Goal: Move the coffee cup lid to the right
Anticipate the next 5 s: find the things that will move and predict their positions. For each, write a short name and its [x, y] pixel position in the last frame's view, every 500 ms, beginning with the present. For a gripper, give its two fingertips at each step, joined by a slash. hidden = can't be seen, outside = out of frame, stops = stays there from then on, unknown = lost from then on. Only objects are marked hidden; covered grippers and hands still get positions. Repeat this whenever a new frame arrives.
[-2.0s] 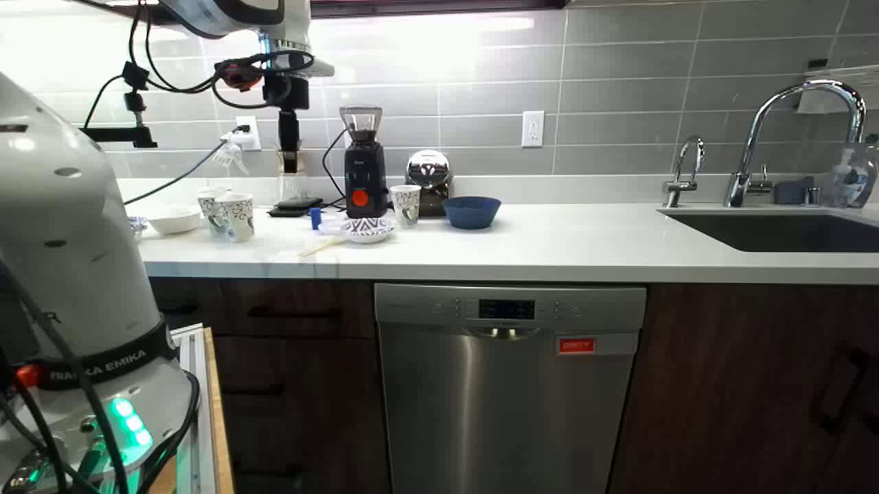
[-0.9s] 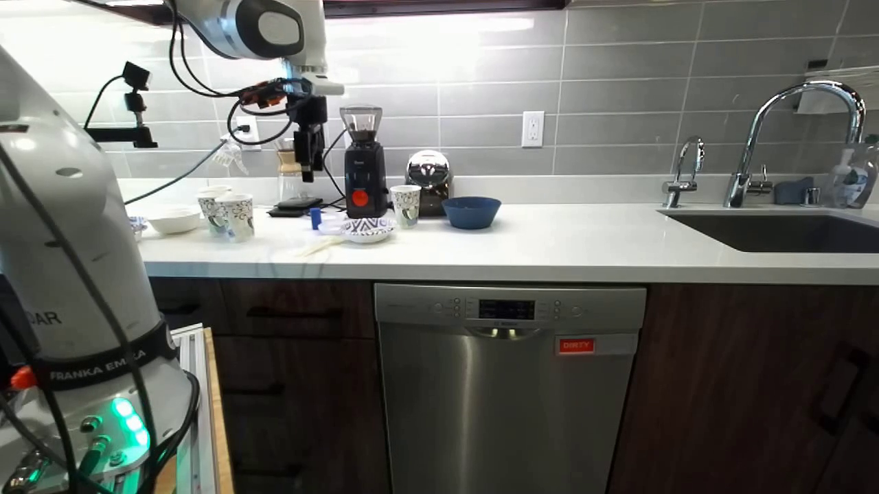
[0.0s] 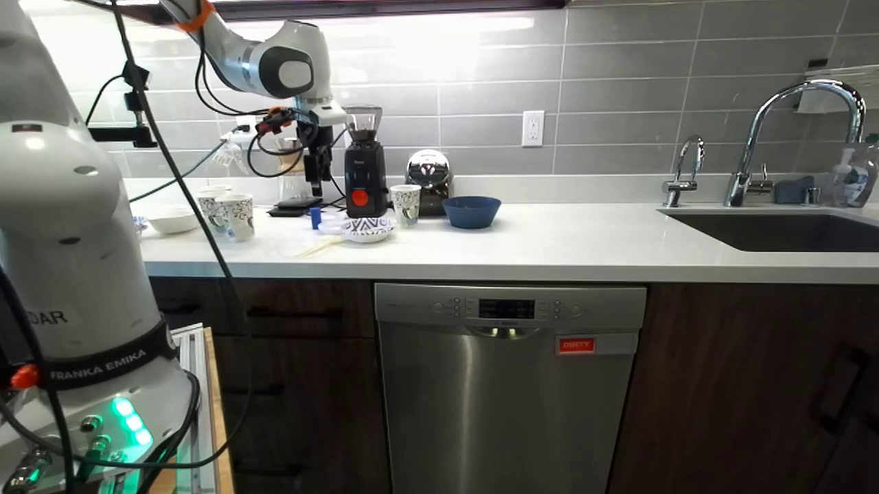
gripper: [319, 195]/[327, 182] [324, 212]/[329, 195] [332, 221]/[334, 202] [333, 228]/[336, 209] [335, 229]/[338, 210] [335, 231]/[338, 212] [337, 234]/[340, 216] [337, 233]/[339, 223] [337, 223]/[337, 223] [334, 220]/[334, 218] [321, 219]/[326, 208]

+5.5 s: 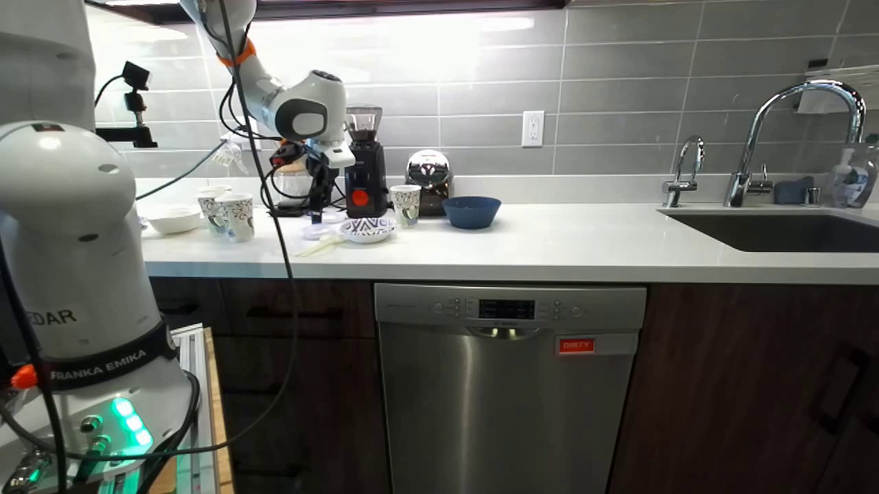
white coffee cup lid: [320, 231] [320, 231] [320, 231] [320, 231] [319, 231] [316, 232] [305, 238] stops
gripper: [319, 221]/[327, 204] [319, 226]/[329, 209] [319, 231]/[328, 214] [321, 233]/[330, 216] [321, 238]/[332, 222] [323, 240]/[332, 227] [327, 236]/[330, 232] [330, 233]/[330, 232] [321, 223]/[323, 218] [315, 210]/[320, 199] [314, 214]/[320, 201]

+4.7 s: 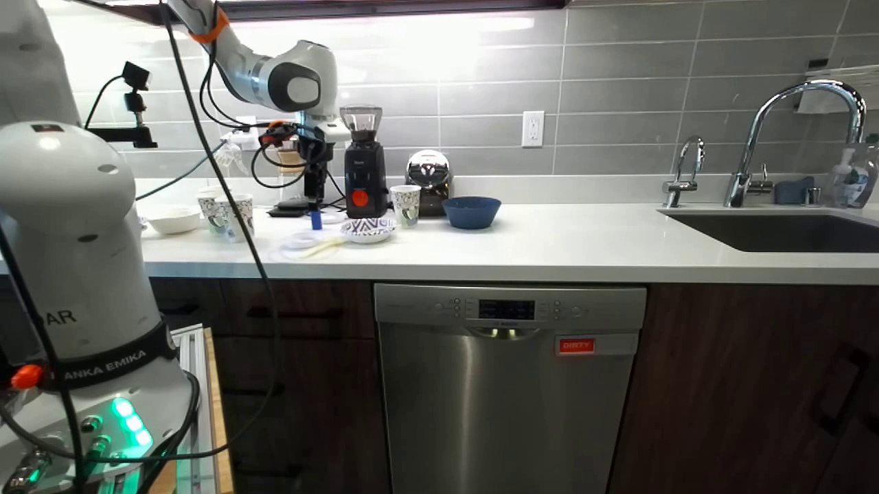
gripper: [315, 210]/[321, 198] [308, 220]/[314, 208] [306, 233]/[303, 226] [299, 227]/[293, 220] [299, 229]/[294, 223] [304, 232]/[299, 226] [302, 236]/[298, 231] [301, 239]/[298, 234] [300, 240]/[298, 235] [298, 237]/[295, 234] [293, 231]/[291, 229]

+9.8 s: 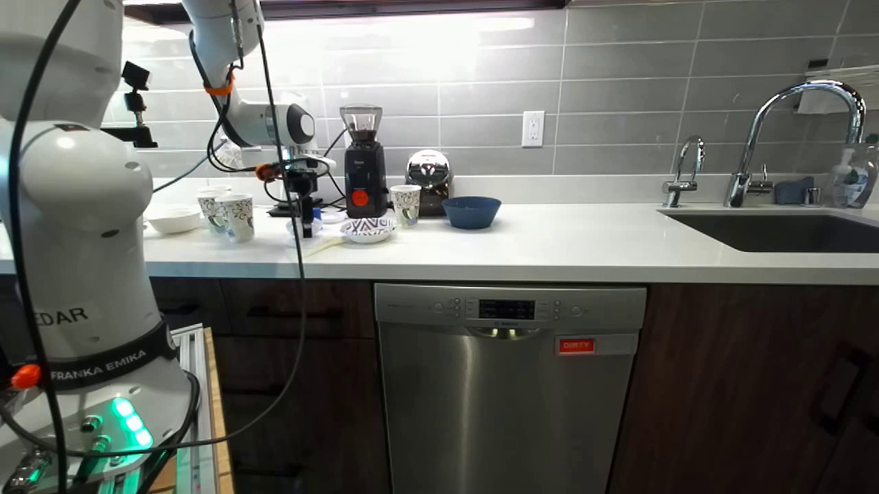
white coffee cup lid: [304, 229] [304, 227] [304, 223] [300, 218] [302, 200] [314, 174] [322, 165] [357, 170] [406, 192] [439, 221] [444, 228]
gripper: [309, 237]/[305, 232] [310, 238]/[305, 234] [309, 236]/[306, 234] [305, 232]/[305, 232] [307, 215]/[307, 215] [322, 183]/[322, 183] [330, 176]/[329, 177] [363, 176]/[363, 177] [424, 199]/[422, 200] [451, 232]/[450, 233] [455, 233]/[454, 234]

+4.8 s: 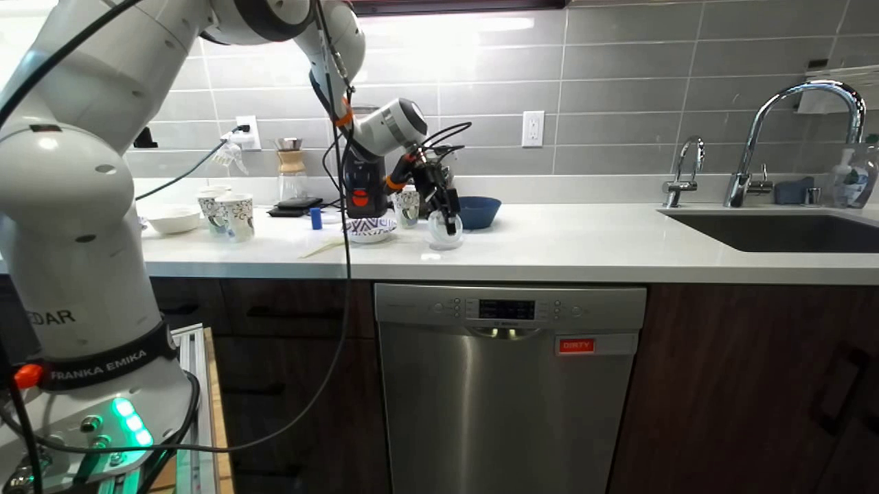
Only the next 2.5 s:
gripper: [455, 234]/[453, 235] [454, 234]/[453, 235] [455, 233]/[449, 239] [455, 225]/[440, 238] [449, 222]/[432, 228] [455, 204]/[438, 206]

